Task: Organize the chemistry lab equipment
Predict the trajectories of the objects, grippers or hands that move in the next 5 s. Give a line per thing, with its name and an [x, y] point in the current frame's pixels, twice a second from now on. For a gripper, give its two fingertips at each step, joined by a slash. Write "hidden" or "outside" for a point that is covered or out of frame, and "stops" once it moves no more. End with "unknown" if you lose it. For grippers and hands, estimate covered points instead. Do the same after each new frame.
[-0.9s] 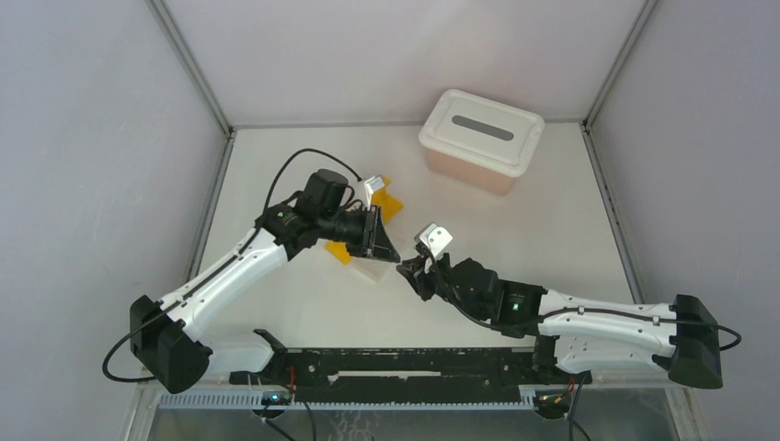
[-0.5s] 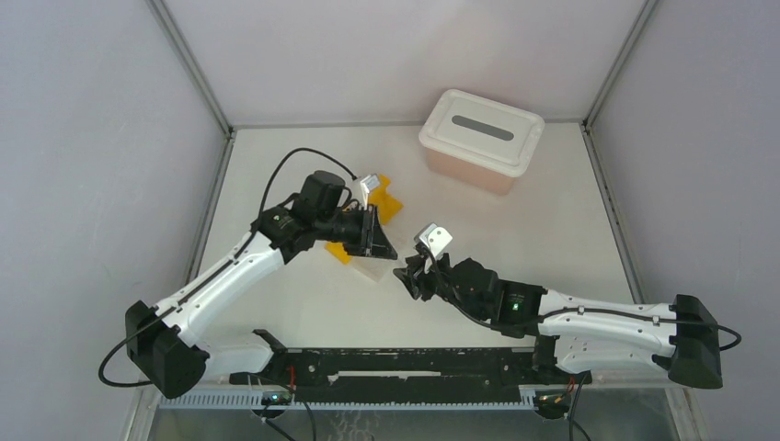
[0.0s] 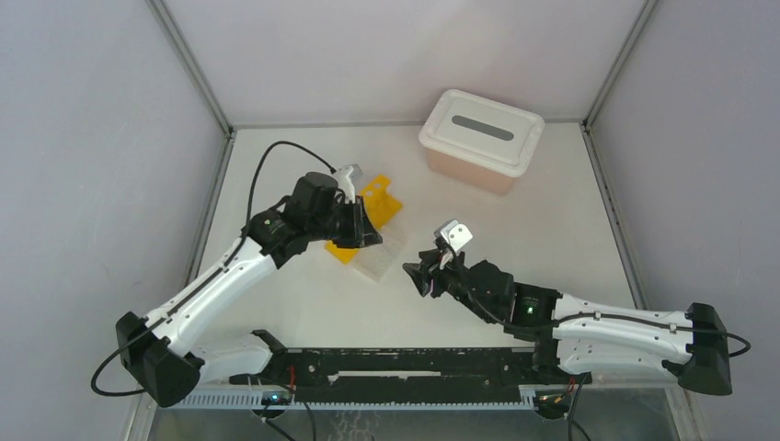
robot's left gripper: [377, 238]/[380, 239] [358, 238]/[362, 238] [359, 244]/[362, 244] [361, 247]/[364, 248] [362, 244]/[365, 244] [364, 243]/[367, 244] [366, 244]/[369, 245] [364, 249]/[367, 249] [364, 252]/[368, 252] [360, 252]/[373, 253] [357, 249]/[374, 252]
robot's right gripper: [405, 264]/[418, 253] [433, 245]/[449, 241] [438, 245]/[454, 243] stops

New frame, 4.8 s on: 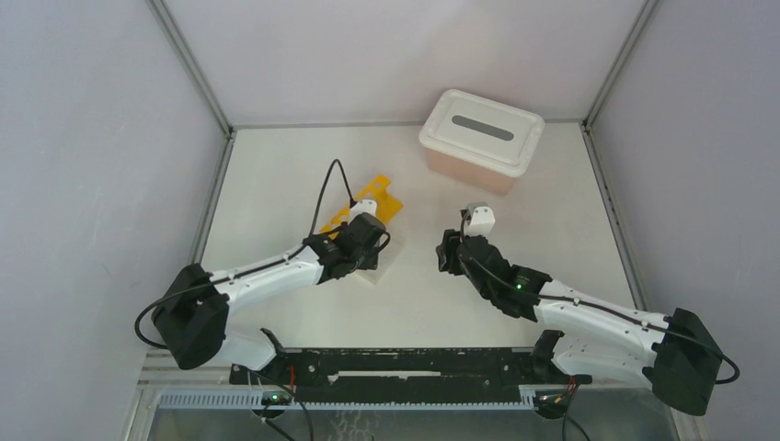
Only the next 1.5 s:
robot's left gripper: [358, 253]/[373, 255] [353, 231]/[372, 233] [260, 200]/[292, 182] [239, 219]/[270, 199]
robot's right gripper: [439, 247]/[457, 245] [444, 242]/[463, 240] [455, 222]/[485, 223] [484, 211]/[517, 218]

